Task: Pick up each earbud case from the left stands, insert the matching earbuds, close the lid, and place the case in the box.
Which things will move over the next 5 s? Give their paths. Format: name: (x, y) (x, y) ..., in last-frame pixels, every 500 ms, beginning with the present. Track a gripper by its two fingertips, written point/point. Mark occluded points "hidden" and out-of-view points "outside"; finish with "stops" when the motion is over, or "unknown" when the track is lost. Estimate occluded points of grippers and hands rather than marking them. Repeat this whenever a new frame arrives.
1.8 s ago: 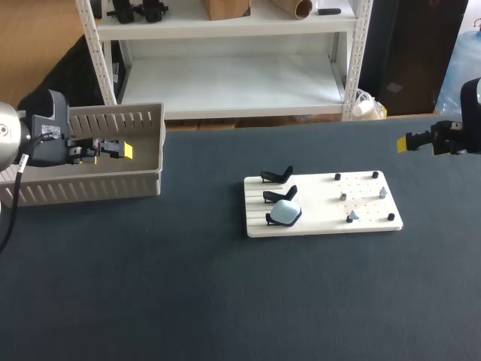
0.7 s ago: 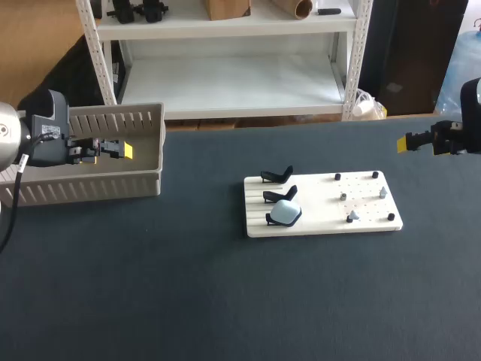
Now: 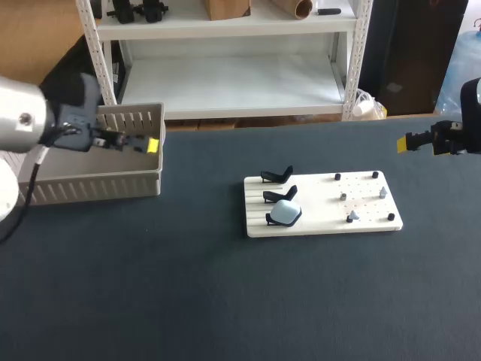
robot's left gripper: (121, 140)/(153, 147) (167, 124)/(187, 148) (201, 139)/(204, 174) (231, 178)/(231, 214) (251, 194)/(252, 219) (263, 201)/(264, 219) (271, 203)/(272, 220) (277, 207)/(278, 222) (281, 208)/(282, 220) (283, 210)/(284, 221) (283, 206)/(283, 214)

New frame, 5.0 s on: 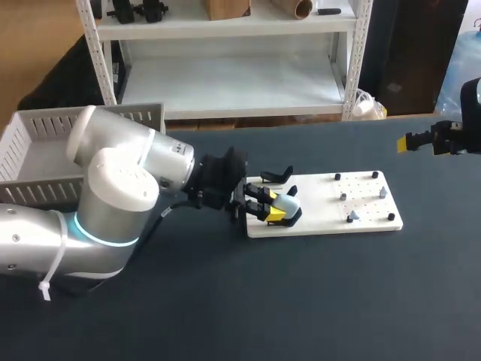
light blue earbud case: (285, 206) (282, 185) (281, 177) (282, 176) (290, 174) (296, 178) stops
robot's left gripper: (283, 206)/(283, 214) (282, 176)/(282, 185) (279, 176)/(280, 185) (280, 176)/(281, 185) (290, 170)/(291, 179) (297, 176)/(298, 185) (297, 181)/(297, 190) stops
robot's right gripper: (401, 147)/(434, 150) (401, 147)/(434, 150) (401, 147)/(434, 150) (401, 147)/(434, 150) (400, 152)/(433, 154) (376, 177)/(407, 169) (354, 196)/(385, 184) (327, 202)/(359, 189) (304, 201)/(336, 189) (302, 194)/(335, 186) (301, 190)/(335, 184)

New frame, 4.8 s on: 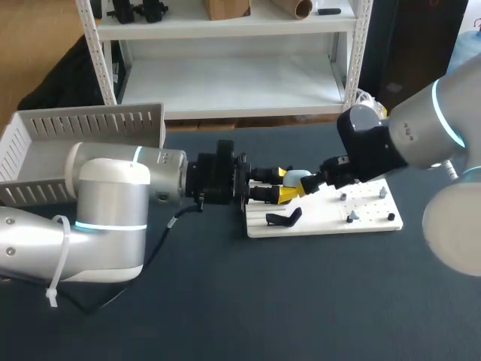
robot's right gripper: (302, 192)/(335, 185) (300, 188)/(334, 181) (300, 180)/(334, 174) (311, 159)/(344, 147) (367, 165)/(404, 146) (379, 183)/(406, 167) (379, 197)/(402, 184) (381, 196)/(399, 187) (380, 197)/(397, 189) (382, 196)/(396, 190) (385, 195)/(392, 192)

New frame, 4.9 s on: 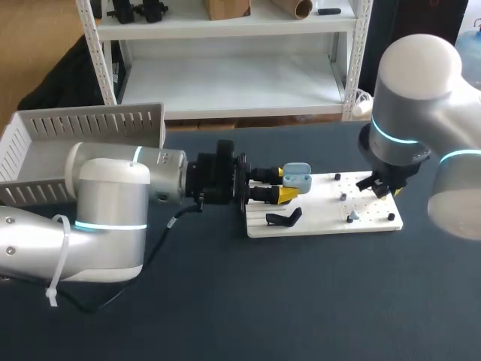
light blue earbud case: (297, 179) (297, 179) (297, 179) (298, 180) (300, 182) (302, 185) stops
light blue earbud: hidden hidden hidden hidden hidden (340, 193) (335, 189) (327, 182) (322, 179) (318, 179) (316, 178)
robot's left gripper: (297, 181)/(297, 190) (297, 181)/(297, 190) (297, 181)/(297, 190) (297, 181)/(297, 190) (297, 181)/(297, 190) (301, 189)/(301, 198) (304, 188)/(304, 198) stops
robot's right gripper: (385, 196)/(393, 192) (384, 193)/(391, 190) (380, 184)/(387, 180) (358, 189)/(366, 185) (348, 200)/(356, 195) (337, 197)/(345, 193) (328, 186)/(337, 184) (322, 184)/(331, 182) (324, 182)/(333, 182) (317, 180)/(326, 181) (313, 180)/(323, 181)

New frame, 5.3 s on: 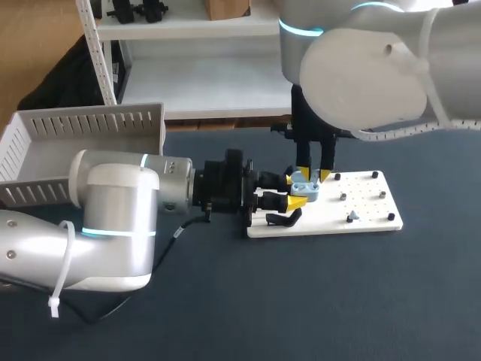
robot's right gripper: (313, 178)/(322, 179) (312, 180)/(321, 181) (312, 182)/(322, 183) (313, 183)/(322, 185) (313, 186)/(322, 187) (304, 182)/(324, 186) (330, 166)/(348, 170) (365, 185)/(386, 190) (361, 203)/(381, 211) (350, 212)/(368, 220) (351, 215)/(364, 221)

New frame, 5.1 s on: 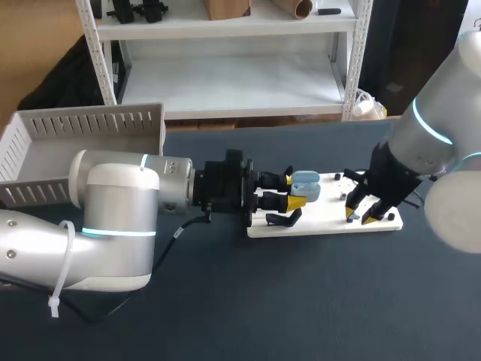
light blue earbud: (354, 215) (354, 215) (358, 209) (361, 203) (358, 193) (319, 182) (310, 175) (307, 177) (302, 182) stops
robot's right gripper: (351, 216)/(363, 221) (351, 218)/(358, 222) (351, 213)/(359, 216) (363, 200)/(371, 203) (354, 195)/(362, 196) (308, 185)/(317, 185) (304, 180)/(312, 180) (303, 179)/(311, 178) (296, 182)/(304, 181) stops

